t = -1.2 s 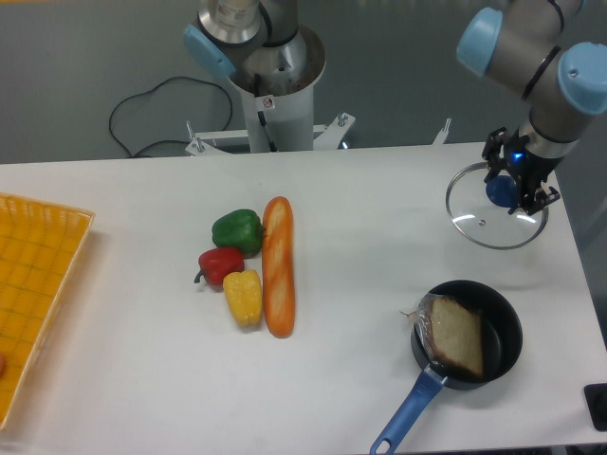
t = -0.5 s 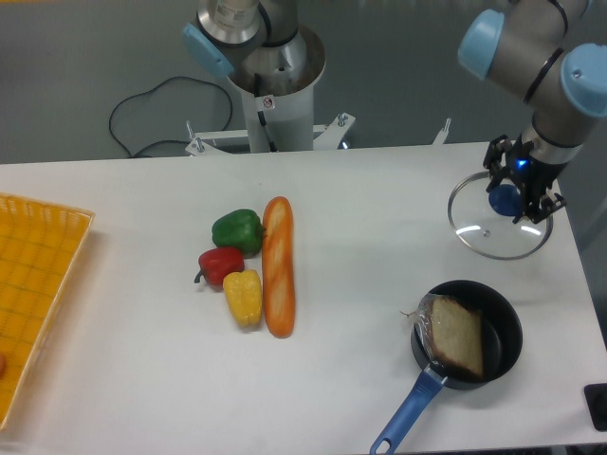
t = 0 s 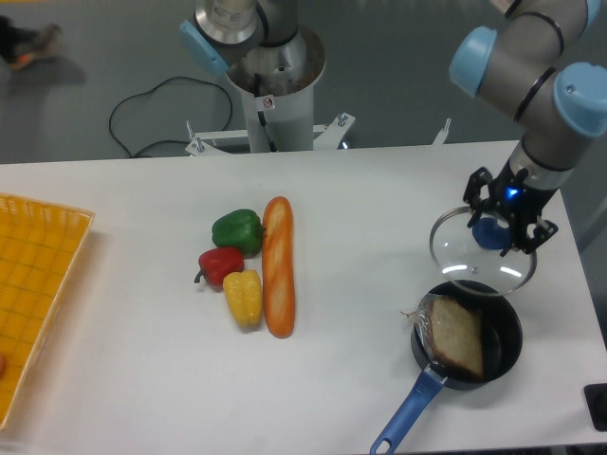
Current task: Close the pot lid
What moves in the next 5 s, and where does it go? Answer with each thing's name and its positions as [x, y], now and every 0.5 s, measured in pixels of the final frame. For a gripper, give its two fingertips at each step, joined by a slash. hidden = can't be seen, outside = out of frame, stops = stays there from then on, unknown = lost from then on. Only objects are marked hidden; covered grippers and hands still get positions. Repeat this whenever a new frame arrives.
glass lid with blue knob: [483, 250] [470, 270] [461, 289] [455, 307] [453, 317] [451, 323] [454, 327] [459, 331] [465, 334] [469, 336] [469, 337]
gripper: [496, 249]/[476, 233] [485, 267]/[464, 251] [475, 284]/[454, 270] [470, 305]/[448, 292] [468, 313]/[447, 300] [468, 319]/[447, 305] [470, 322]/[449, 309] [475, 326]/[454, 313] [482, 328]/[461, 315] [487, 329]/[465, 316] [490, 334]/[464, 318]

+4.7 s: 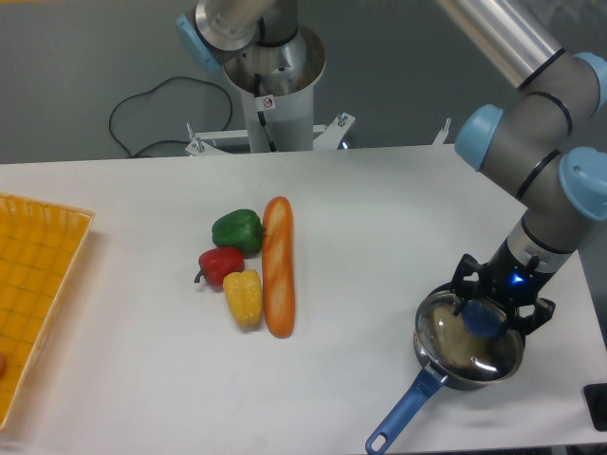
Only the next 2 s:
gripper: [487, 331]/[464, 317] [491, 334]/[463, 317] [499, 338]/[457, 313] [501, 337]/[455, 310] [491, 311]/[439, 281]

